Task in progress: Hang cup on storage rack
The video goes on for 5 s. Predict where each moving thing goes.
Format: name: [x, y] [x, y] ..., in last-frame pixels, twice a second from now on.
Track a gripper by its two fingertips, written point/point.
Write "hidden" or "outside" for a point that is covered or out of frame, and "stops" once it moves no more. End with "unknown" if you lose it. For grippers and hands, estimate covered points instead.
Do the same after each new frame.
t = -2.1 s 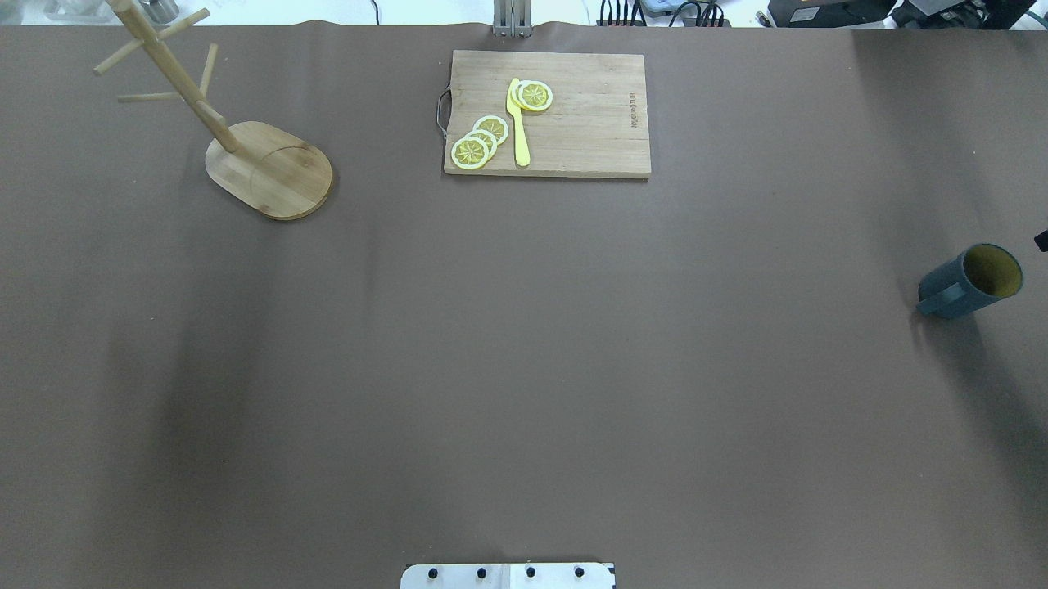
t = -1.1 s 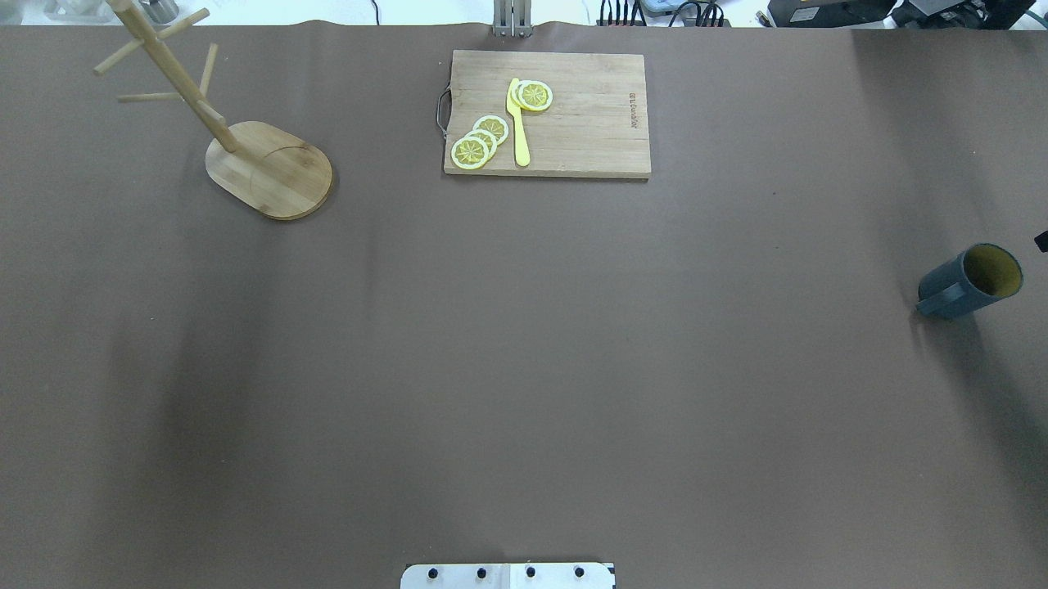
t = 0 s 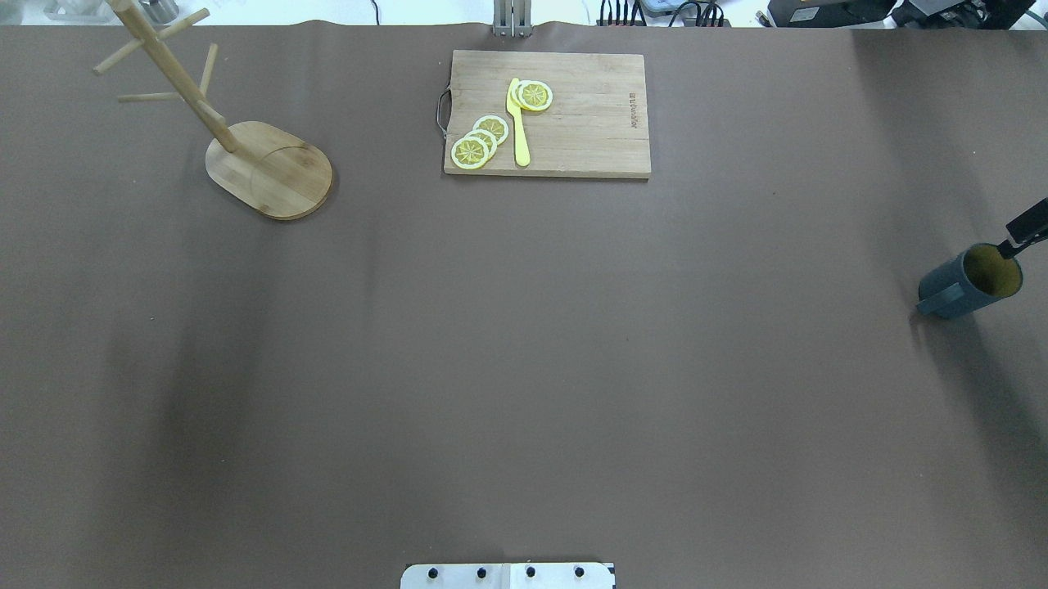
blue mug: [969, 281] [969, 281] [965, 278] [909, 250] [767, 225] [622, 246] [523, 275] [480, 300] stops
robot's left gripper: outside outside outside outside outside outside outside outside outside [33, 219]/[74, 242] [214, 239]/[253, 269]
robot's right gripper: [1003, 256]/outside [988, 272]/[1039, 264] [988, 275]/[1007, 271] [953, 237]/[955, 237] [794, 210]/[796, 209] [605, 239]/[607, 238] [522, 264]/[525, 263] [510, 291]/[513, 290] [493, 293]/[530, 279] [552, 227]/[609, 214] [678, 201]/[734, 191]

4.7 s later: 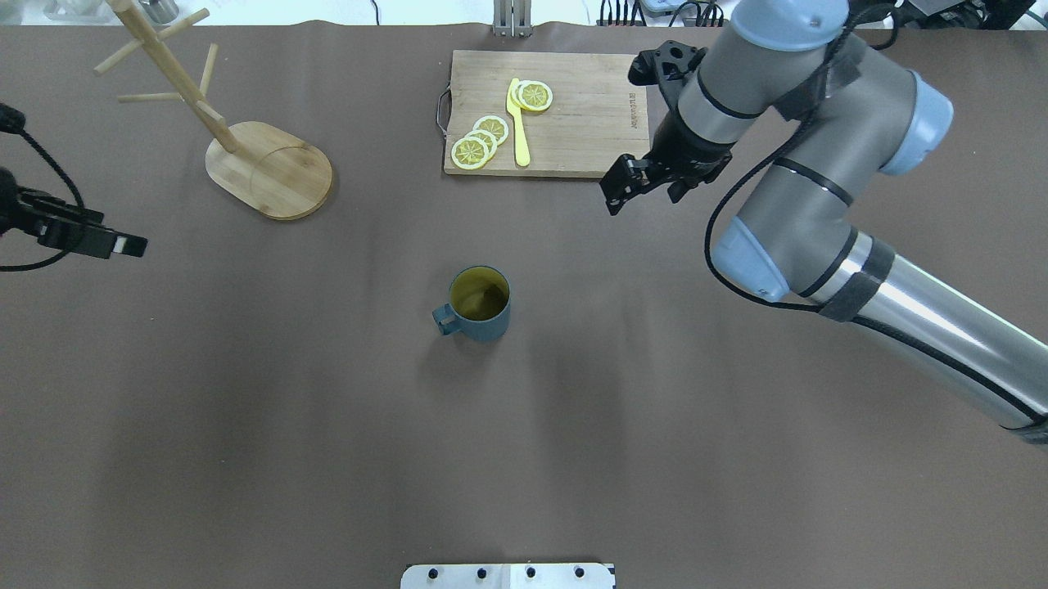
blue mug: [478, 304] [478, 304] [478, 304] [478, 304] [478, 304] [478, 304] [477, 297] [475, 280] [427, 203] [363, 127] [298, 58]
robot's left gripper: [106, 223]/[146, 249] [287, 257]/[325, 289] [383, 300]/[422, 337] [412, 312]/[452, 350] [423, 308]/[460, 344] [426, 313]/[458, 343] [441, 324]/[452, 333] [446, 316]/[455, 324] [398, 234]/[407, 233] [329, 128]/[334, 117] [307, 81]/[307, 66]
robot's right gripper: [612, 210]/[668, 199] [734, 201]/[789, 189] [812, 193]/[868, 181] [850, 190]/[905, 176] [856, 187]/[912, 173] [858, 186]/[914, 171] [858, 185]/[914, 171] [861, 186]/[916, 172] [878, 185]/[934, 173] [923, 171]/[980, 163] [994, 172]/outside

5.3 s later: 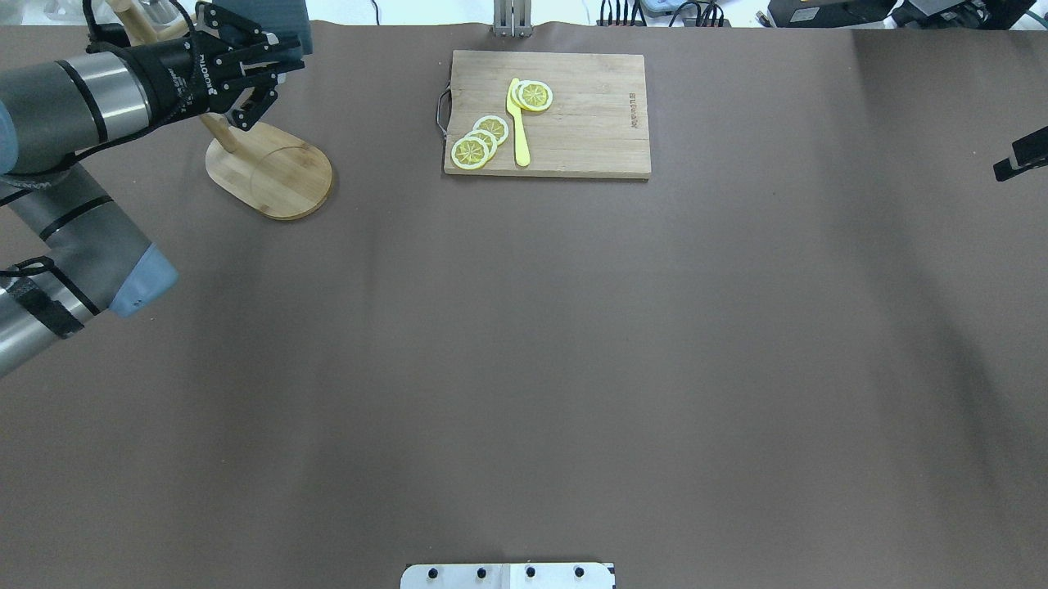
blue mug: [262, 21] [246, 12] [228, 9] [212, 21] [208, 24] [204, 28] [199, 35] [205, 41] stops
robot's left gripper: [300, 61]/[297, 45] [285, 34]/[278, 18] [266, 28]/[257, 12] [247, 41]/[238, 25] [242, 46]/[232, 31] [239, 50]/[229, 35] [234, 55]/[225, 40] [236, 61]/[221, 39] [239, 76]/[208, 28] [178, 116]/[133, 44] [38, 130]/[28, 83]

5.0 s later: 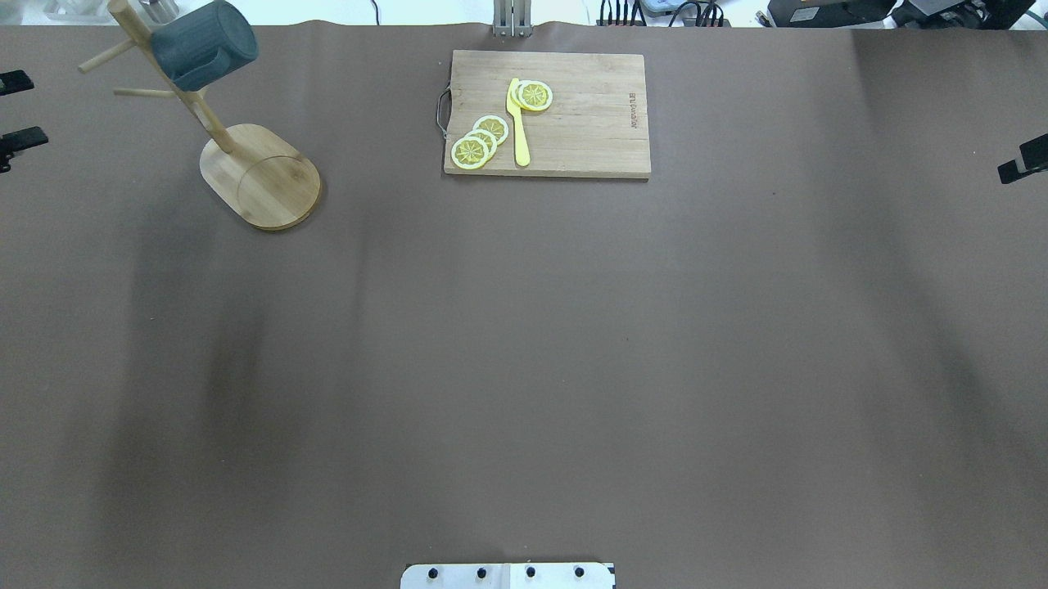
robot's left gripper: [40, 130]/[29, 82] outside outside outside outside outside outside outside outside outside outside
robot's right gripper: [1004, 176]/outside [1028, 159]/outside outside outside outside outside outside outside outside stops

